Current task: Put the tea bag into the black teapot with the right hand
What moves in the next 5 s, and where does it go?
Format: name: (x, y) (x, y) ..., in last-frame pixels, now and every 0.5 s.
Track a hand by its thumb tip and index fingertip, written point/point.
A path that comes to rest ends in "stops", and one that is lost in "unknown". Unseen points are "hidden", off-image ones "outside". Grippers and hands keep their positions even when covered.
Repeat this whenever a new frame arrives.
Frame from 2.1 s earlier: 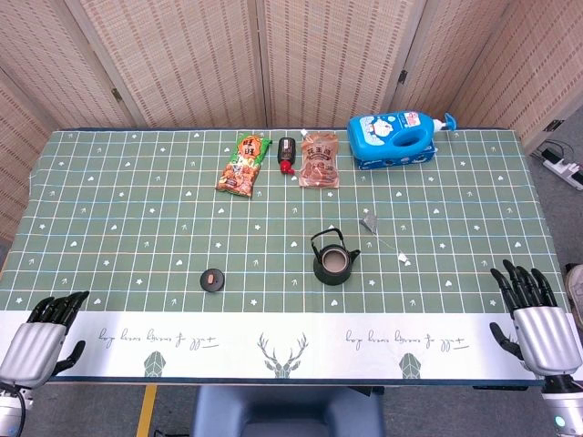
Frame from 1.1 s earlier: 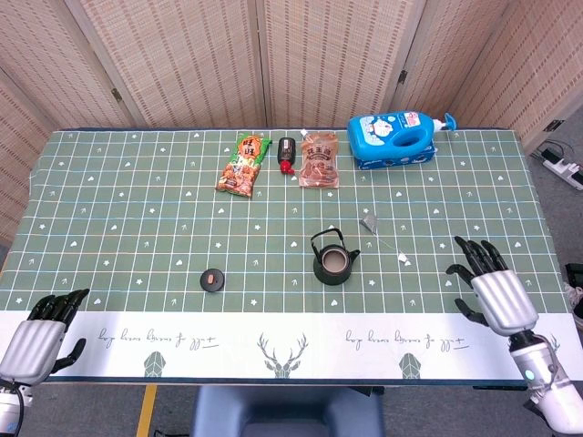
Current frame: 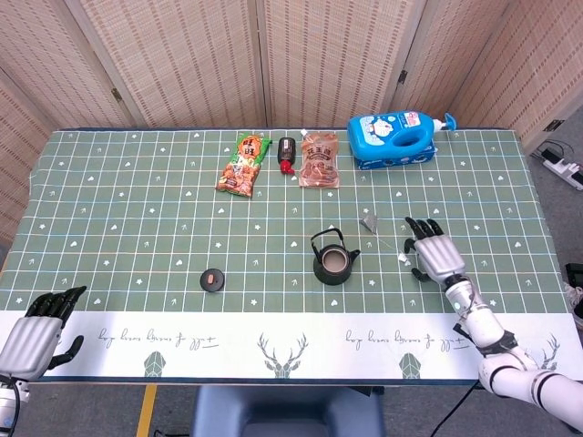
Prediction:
tea bag with string and tag: (369, 223) (369, 223) (369, 223) (369, 223) (369, 223) (369, 223) (369, 223) (369, 223) (370, 225) (375, 240) (370, 261)
right robot hand: (413, 269)/(406, 252) (407, 267)/(401, 252) (405, 266)/(400, 251) (405, 265)/(399, 251) (404, 263)/(401, 254) (405, 262)/(403, 256) (405, 262)/(404, 257) (405, 261)/(404, 256) (400, 255)/(400, 250) (396, 241)/(396, 236) (376, 230)/(376, 226)

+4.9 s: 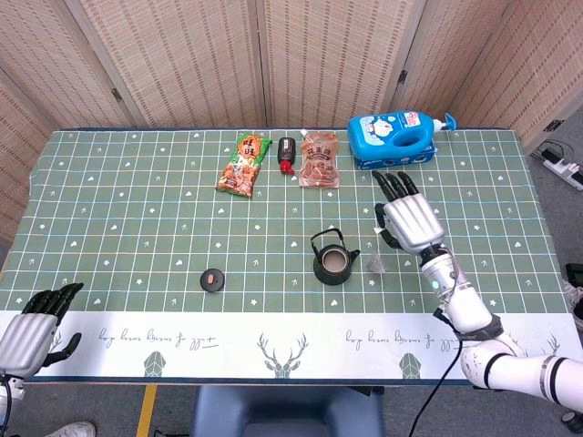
tea bag with string and tag: (375, 264) (347, 247) (331, 244) (333, 254) (334, 260) stops
right robot hand: (382, 232)/(382, 228) (354, 224)/(354, 219) (339, 226)/(339, 221) (340, 236)/(340, 232) (349, 252)/(347, 247) (364, 275)/(359, 267) (386, 300)/(362, 265) (381, 301)/(357, 263) (358, 300)/(338, 265) stops

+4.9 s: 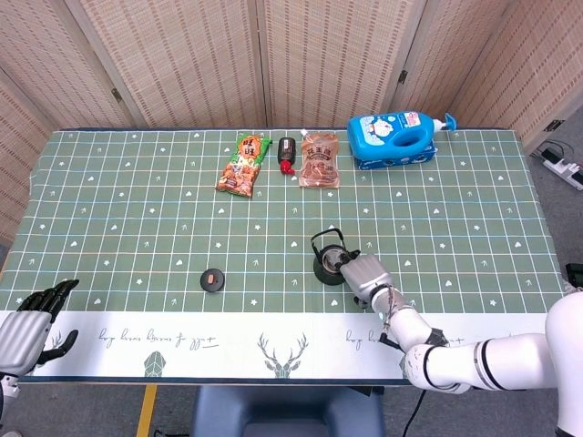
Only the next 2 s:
left robot hand: (76, 330)/(78, 280) (75, 330)/(77, 280) (77, 331)/(80, 281) (82, 334)/(86, 285) (85, 336)/(89, 287)
right robot hand: (355, 299)/(336, 266) (351, 300)/(333, 269) (360, 294)/(340, 260) (439, 307)/(428, 263) (486, 315)/(481, 265)

